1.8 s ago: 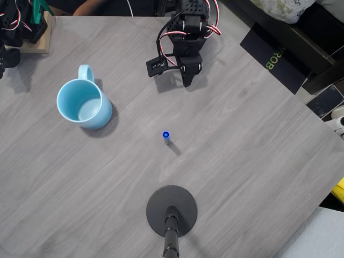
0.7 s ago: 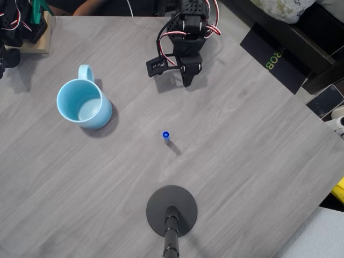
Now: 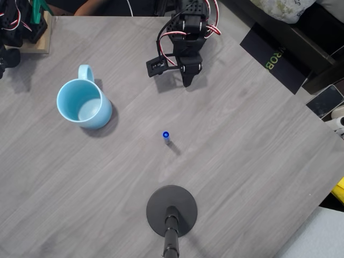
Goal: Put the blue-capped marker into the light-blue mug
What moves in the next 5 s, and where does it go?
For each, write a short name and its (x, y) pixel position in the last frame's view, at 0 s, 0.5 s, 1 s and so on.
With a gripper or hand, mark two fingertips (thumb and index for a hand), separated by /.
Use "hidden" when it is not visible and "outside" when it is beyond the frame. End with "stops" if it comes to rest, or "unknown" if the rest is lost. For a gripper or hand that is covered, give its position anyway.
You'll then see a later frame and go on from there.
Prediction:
gripper: (184, 86)/(184, 87) (184, 86)/(184, 87) (184, 86)/(185, 86) (185, 86)/(185, 86) (171, 91)/(176, 93) (156, 102)/(173, 107) (159, 101)/(178, 107) (145, 124)/(166, 131) (156, 134)/(177, 140) (161, 141)/(181, 145) (163, 145)/(167, 145)

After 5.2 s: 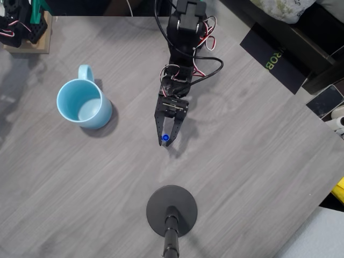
blue-capped marker: (165, 140) (161, 140) (140, 122) (108, 101) (79, 81) (64, 80) (70, 89) (72, 95) (74, 101) (77, 104) (79, 106)
gripper: (162, 146)/(165, 147) (158, 146)/(161, 146) (133, 126)/(137, 127) (95, 98)/(98, 100) (66, 76)/(69, 79) (48, 75)/(51, 78) (61, 89)/(64, 91) (58, 93)/(61, 96) (62, 100)/(64, 102) (66, 104)/(68, 106) (67, 105)/(69, 107)

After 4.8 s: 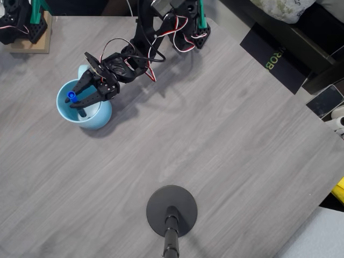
blue-capped marker: (77, 104) (83, 107) (86, 105) stops
human hand: outside outside outside outside outside outside (19, 61)/(15, 79) (21, 54)/(20, 74) (22, 51)/(23, 70) outside outside
gripper: (67, 105)/(69, 107) (66, 105)/(76, 117) (65, 107)/(76, 120) (98, 109)/(102, 113) (152, 114)/(153, 114) (181, 101)/(181, 102) (187, 97)/(187, 98) (189, 90)/(189, 90) (191, 86)/(191, 86) stops

